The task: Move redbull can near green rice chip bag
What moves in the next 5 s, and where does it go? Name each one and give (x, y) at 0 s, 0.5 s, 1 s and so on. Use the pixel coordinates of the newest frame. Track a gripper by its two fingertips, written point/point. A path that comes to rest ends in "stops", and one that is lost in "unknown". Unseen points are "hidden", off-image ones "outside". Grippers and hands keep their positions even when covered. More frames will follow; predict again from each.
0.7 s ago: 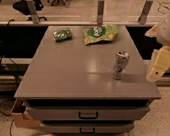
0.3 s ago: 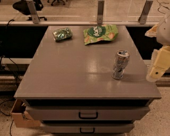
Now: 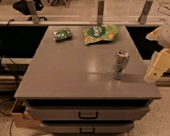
silver redbull can: (121, 65) (121, 65) (121, 65) (121, 65) (121, 65) (121, 65) (120, 64) (121, 62) (126, 56) (129, 49) (126, 36)
robot gripper: (147, 80)/(146, 37) (142, 82)/(143, 47) (136, 82)/(139, 49) (131, 82)/(134, 49) (125, 79)/(127, 50) (118, 75)/(122, 54) (114, 72)/(119, 58) (115, 69)/(120, 57) (119, 63)/(124, 51) (122, 56)/(127, 45) (118, 43)/(124, 33)

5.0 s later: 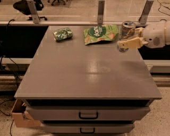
silver redbull can: (126, 36) (123, 29) (120, 28) (118, 30) (115, 33) (112, 35) (111, 35) (110, 35) stops
robot gripper: (118, 43)/(124, 33) (115, 35)/(120, 26) (113, 33)/(118, 25) (110, 35)/(116, 27) (108, 37)/(113, 29) (105, 39)/(110, 31) (105, 39)/(109, 32) (103, 41)/(109, 30) (101, 43)/(109, 28) (102, 44)/(110, 27) (108, 45)/(114, 27)

